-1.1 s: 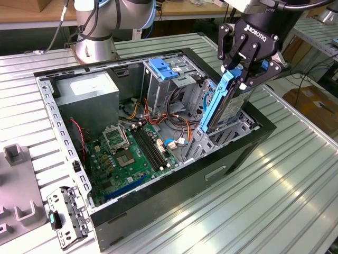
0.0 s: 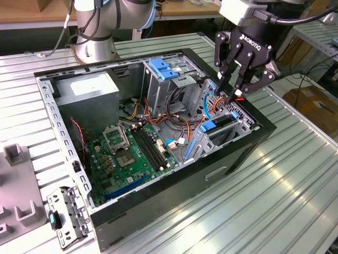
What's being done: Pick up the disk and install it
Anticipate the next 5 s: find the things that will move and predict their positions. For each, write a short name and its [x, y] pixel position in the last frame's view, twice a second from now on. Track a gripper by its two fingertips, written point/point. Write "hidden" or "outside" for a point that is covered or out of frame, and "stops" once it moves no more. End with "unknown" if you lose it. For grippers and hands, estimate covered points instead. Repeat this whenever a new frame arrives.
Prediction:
gripper: [220, 90]/[231, 101] [221, 97]/[226, 101] [222, 102]/[222, 103] [219, 108]/[219, 108] [219, 108]/[219, 108] [219, 108]/[219, 108] [223, 106]/[223, 107] [227, 105]/[228, 105] [229, 104]/[229, 104] [231, 102]/[231, 102] [233, 100]/[233, 101]

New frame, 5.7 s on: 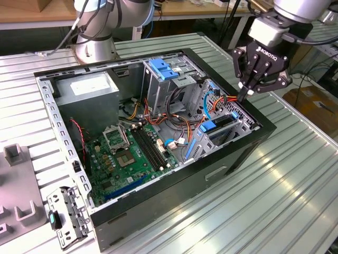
gripper: [241, 97]/[242, 98] [244, 96]/[244, 96] [247, 95]/[247, 95] stops

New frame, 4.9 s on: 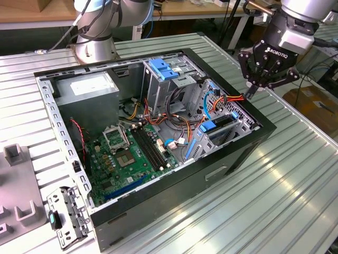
gripper: [249, 94]/[249, 94] [249, 92]/[250, 92] [250, 89]/[250, 89] [251, 88]/[251, 88] [249, 88]/[253, 89] [247, 89]/[254, 90] [245, 89]/[254, 91] [243, 91]/[252, 93] [241, 95]/[250, 96] [244, 96]/[247, 96] [245, 94]/[247, 95]

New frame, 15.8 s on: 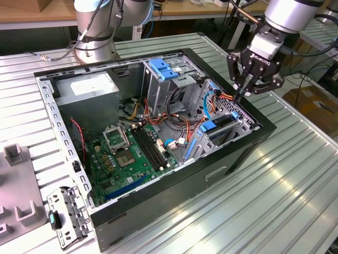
gripper: [237, 97]/[239, 98] [236, 97]/[239, 99] [236, 97]/[238, 99] [234, 98]/[237, 99] [234, 98]/[236, 100] [234, 98]/[236, 100] [232, 98]/[234, 100] [232, 99]/[234, 101] [232, 99]/[234, 101] [230, 99]/[232, 101] [227, 103]/[229, 105]

